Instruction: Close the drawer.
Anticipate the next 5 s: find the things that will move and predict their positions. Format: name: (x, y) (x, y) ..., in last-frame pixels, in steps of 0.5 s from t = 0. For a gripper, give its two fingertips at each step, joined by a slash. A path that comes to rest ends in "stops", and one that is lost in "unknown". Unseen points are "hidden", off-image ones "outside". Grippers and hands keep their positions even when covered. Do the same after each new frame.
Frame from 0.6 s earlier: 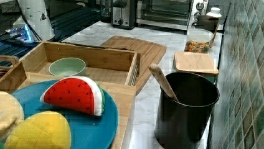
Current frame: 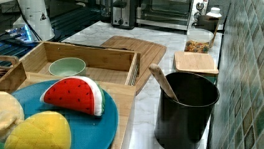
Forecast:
wooden drawer: (79, 69) (79, 69) (79, 69) (79, 69) (79, 69) (79, 69) (79, 70) (74, 78) (66, 92) (58, 106) (53, 114)
black robot gripper: outside outside outside outside outside (105, 48)/(107, 46) (100, 49)/(102, 48) (95, 55)/(97, 54) (90, 65)/(93, 63) (85, 74)/(88, 73) (82, 80)/(85, 78)

